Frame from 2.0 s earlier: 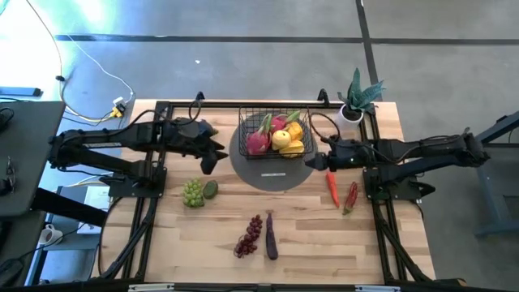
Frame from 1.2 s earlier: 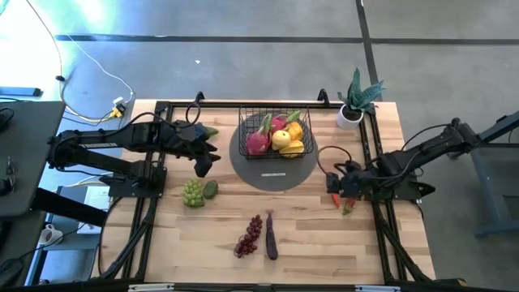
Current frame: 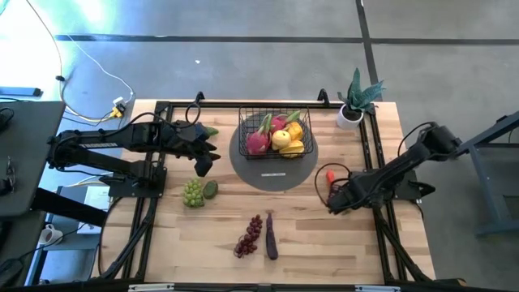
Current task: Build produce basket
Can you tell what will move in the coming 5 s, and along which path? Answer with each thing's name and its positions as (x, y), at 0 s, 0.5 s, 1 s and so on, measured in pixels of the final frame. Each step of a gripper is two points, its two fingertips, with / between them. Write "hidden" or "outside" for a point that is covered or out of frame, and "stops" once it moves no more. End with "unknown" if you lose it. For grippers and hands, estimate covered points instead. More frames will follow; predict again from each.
red chili pepper: (351, 198) (351, 198) (340, 184) (329, 170) (313, 152) (290, 128) (281, 104) (278, 95) (269, 94) (258, 96) (251, 107)
robot's left gripper: (216, 149)/(220, 156) (216, 149)/(220, 157) (216, 149)/(220, 157) (216, 149)/(220, 157) (216, 149)/(220, 156) (215, 147)/(220, 153) (215, 145)/(220, 151) (215, 144)/(220, 150) (213, 140)/(219, 146) stops
robot's right gripper: (346, 197)/(360, 200) (350, 200)/(354, 201) (348, 196)/(352, 197) (327, 179)/(330, 180) (308, 156)/(312, 157) (285, 131)/(289, 131) (278, 108)/(281, 106) (275, 99)/(277, 96) (266, 88)/(268, 85) (254, 98)/(256, 95) (246, 110)/(248, 108)

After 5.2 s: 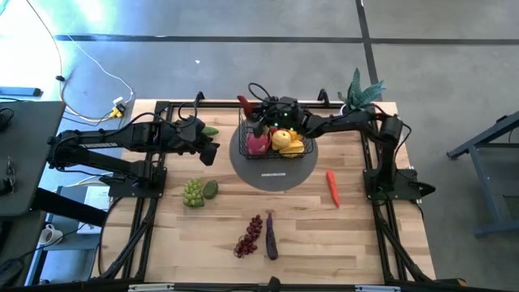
red chili pepper: (248, 112) (251, 117) (253, 122) (255, 126) stops
robot's left gripper: (213, 140)/(219, 145) (213, 140)/(219, 145) (213, 140)/(219, 145) (214, 138)/(218, 146) (209, 134)/(214, 143) (199, 119)/(205, 129) (198, 124)/(202, 135) (206, 125)/(207, 136) (205, 124)/(205, 135) (206, 127)/(207, 138) (207, 129)/(207, 134)
robot's right gripper: (245, 114)/(247, 111) (246, 114)/(250, 110) (247, 116)/(252, 110) (253, 119)/(258, 114) (262, 125)/(269, 120) (268, 126)/(275, 121) (275, 122)/(282, 117) (276, 123)/(283, 118) (277, 127)/(283, 122) stops

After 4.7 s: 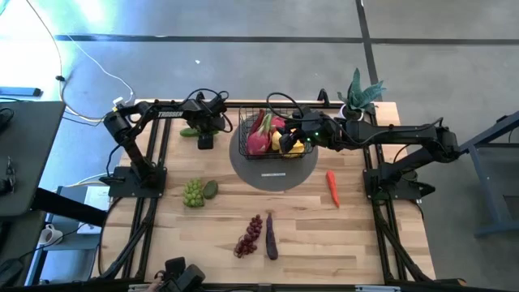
green cucumber: (200, 131) (200, 127) (200, 123) (208, 110) (225, 98) (239, 105) (253, 111) (254, 116) stops
robot's left gripper: (207, 127)/(207, 137) (207, 129)/(207, 134) (208, 124)/(210, 128) (214, 104)/(217, 108) (229, 84)/(232, 88) (246, 89)/(249, 93) (257, 101)/(260, 106) (256, 103)/(260, 110) (253, 97)/(259, 105) (245, 92)/(251, 101) (242, 95)/(248, 105)
robot's right gripper: (277, 128)/(284, 122) (276, 127)/(283, 123) (276, 128)/(283, 123) (276, 132)/(282, 128) (276, 137)/(283, 133) (276, 138)/(283, 135) (277, 142)/(284, 139) (286, 151)/(294, 149) (297, 160)/(306, 158) (310, 168)/(319, 166) (333, 176)/(342, 172)

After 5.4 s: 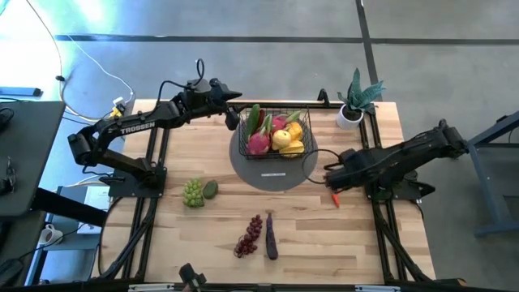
orange carrot: (332, 187) (332, 187) (332, 187) (332, 187) (332, 187) (332, 188) (328, 189) (315, 193) (294, 167) (272, 134) (263, 122)
robot's left gripper: (242, 95)/(248, 105) (242, 95)/(248, 105) (241, 97)/(247, 106) (241, 98)/(247, 107) (241, 98)/(247, 107) (241, 98)/(247, 108) (241, 98)/(247, 108) (239, 95)/(245, 105) (238, 94)/(244, 104) (231, 91)/(238, 101) (221, 100)/(228, 110)
robot's right gripper: (348, 181)/(358, 177) (348, 185)/(357, 184) (336, 191)/(347, 190) (331, 190)/(343, 190) (332, 194)/(344, 194) (330, 198)/(338, 198) (330, 200)/(331, 200) (313, 205)/(313, 205) (286, 185)/(287, 185) (267, 148)/(267, 148) (266, 114)/(266, 113)

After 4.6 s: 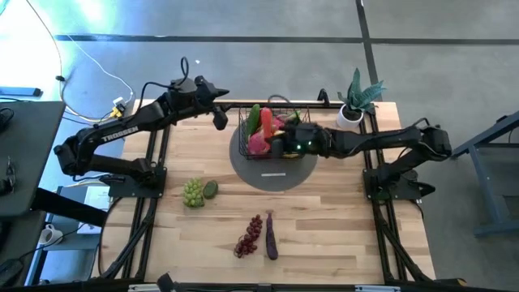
orange carrot: (268, 127) (261, 120) (255, 113) (249, 113) (249, 115) (247, 124) (246, 128) stops
robot's left gripper: (229, 92)/(236, 102) (221, 100)/(227, 111) (221, 101)/(227, 111) (221, 100)/(227, 111) (220, 100)/(226, 110) (220, 100)/(226, 110) (218, 105)/(224, 115) (211, 126)/(217, 134) (205, 149)/(212, 155) (197, 163)/(205, 169) (194, 176)/(204, 181)
robot's right gripper: (265, 140)/(266, 139) (264, 111)/(264, 111) (252, 119)/(253, 119) (246, 121)/(247, 121) (248, 125)/(248, 124) (245, 125)/(251, 124) (240, 123)/(247, 121) (242, 118)/(250, 114) (248, 111)/(255, 105) (251, 116)/(258, 110) (255, 118)/(262, 112)

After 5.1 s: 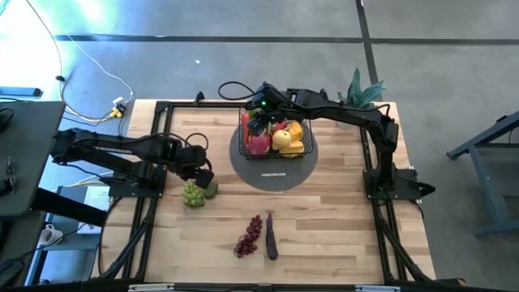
dark green avocado: (210, 190) (210, 190) (210, 190) (212, 188) (213, 187) (221, 171) (232, 144) (243, 118) (246, 97) (246, 90) (248, 89)
robot's left gripper: (197, 178)/(206, 183) (202, 181)/(212, 187) (204, 183)/(215, 188) (205, 187)/(215, 193) (208, 187)/(215, 192) (225, 176)/(230, 182) (241, 152)/(244, 158) (244, 119)/(246, 126) (244, 94)/(246, 100) (246, 88)/(247, 94) (250, 88)/(250, 95)
robot's right gripper: (255, 118)/(262, 112) (255, 119)/(262, 112) (256, 119)/(262, 113) (256, 120)/(263, 114) (256, 124)/(263, 118) (259, 124)/(265, 118) (265, 119)/(272, 113) (269, 115)/(277, 110) (262, 122)/(268, 118) (254, 110)/(264, 102) (251, 82)/(262, 77)

